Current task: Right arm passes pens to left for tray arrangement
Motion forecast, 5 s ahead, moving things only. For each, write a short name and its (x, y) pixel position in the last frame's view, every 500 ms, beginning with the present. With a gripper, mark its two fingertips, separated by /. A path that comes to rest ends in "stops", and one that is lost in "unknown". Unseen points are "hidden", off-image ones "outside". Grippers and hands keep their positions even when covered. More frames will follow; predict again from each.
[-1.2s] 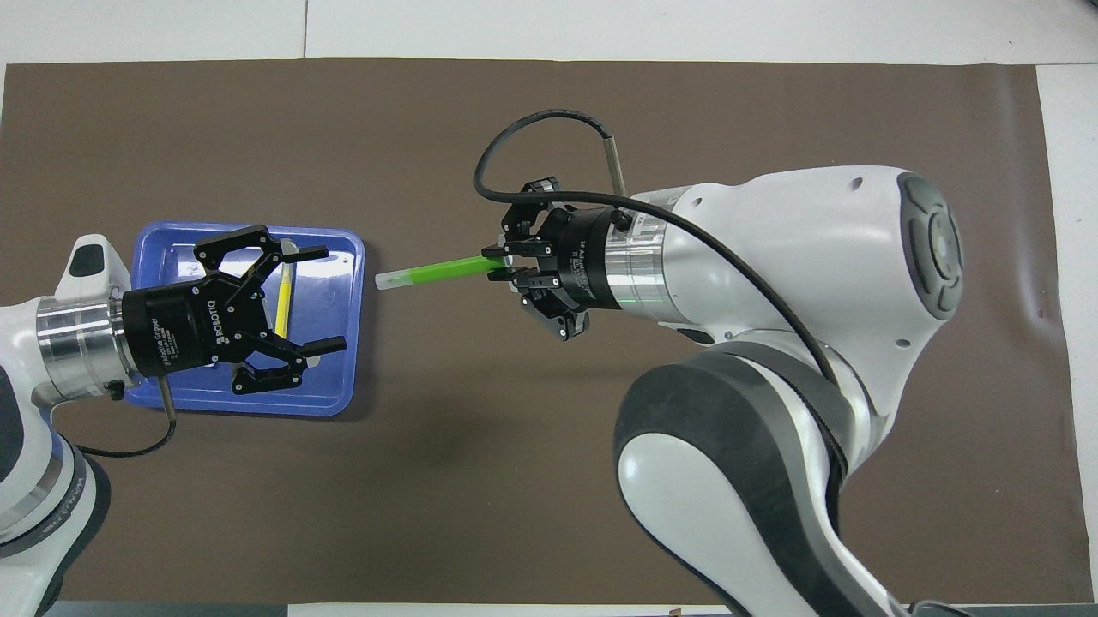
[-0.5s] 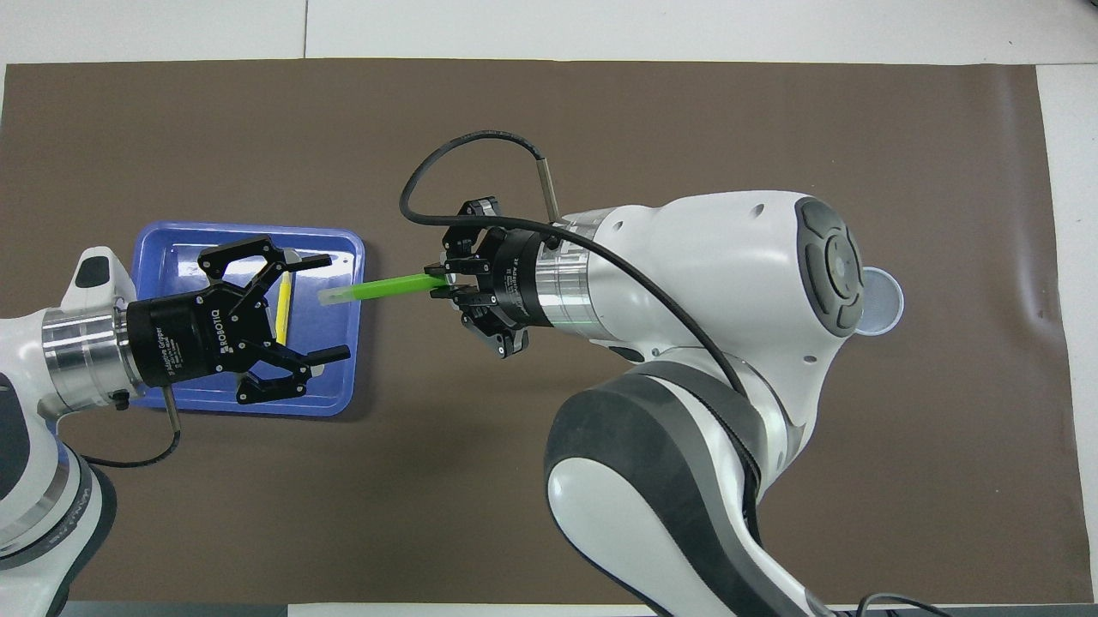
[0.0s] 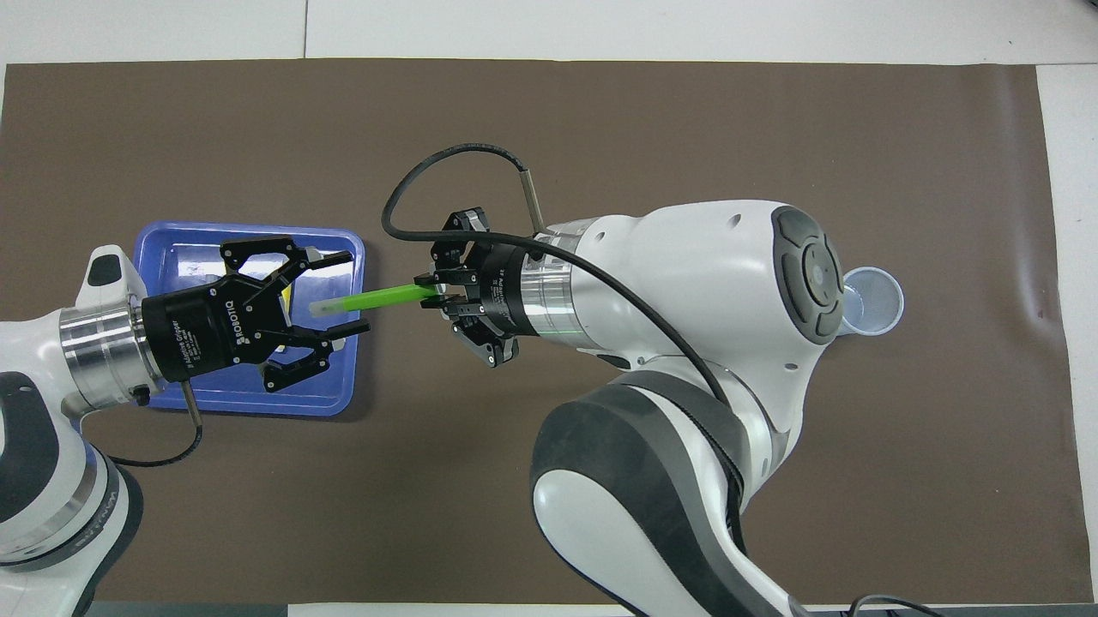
green pen: (377, 298) (378, 295) (379, 292) (376, 287) (361, 279) (317, 282) (245, 306) (210, 322) (229, 343) stops
robot's left gripper: (348, 254)/(364, 318) (360, 273)/(366, 300) (363, 280)/(367, 296) (359, 277)/(364, 293) (343, 265)/(347, 281) (308, 264)/(306, 277) (230, 282)/(221, 290) (209, 296)/(197, 300) (229, 323)/(217, 325) (235, 332)/(223, 334) (249, 329)/(213, 336)
robot's right gripper: (432, 298)/(427, 281) (432, 296)/(427, 278) (434, 294)/(429, 277) (518, 293)/(489, 223) (708, 261)/(648, 206) (879, 235)/(806, 212) (996, 230)/(911, 217) (1059, 244)/(966, 232) (1079, 264)/(981, 252) (1062, 266)/(965, 256) (1074, 267)/(973, 258)

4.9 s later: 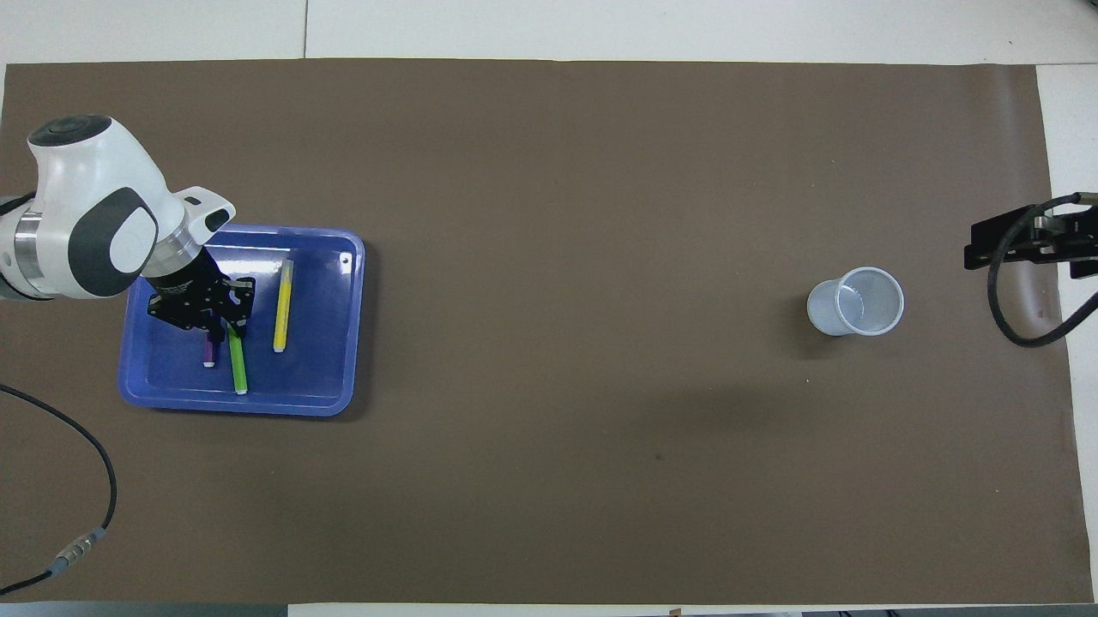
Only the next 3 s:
robot's left gripper: (242, 330)/(220, 334) (258, 322)/(196, 334) (237, 320)/(169, 331) (175, 277)/(92, 295) (142, 299)/(45, 316) (128, 307)/(27, 326) (132, 310)/(33, 329)

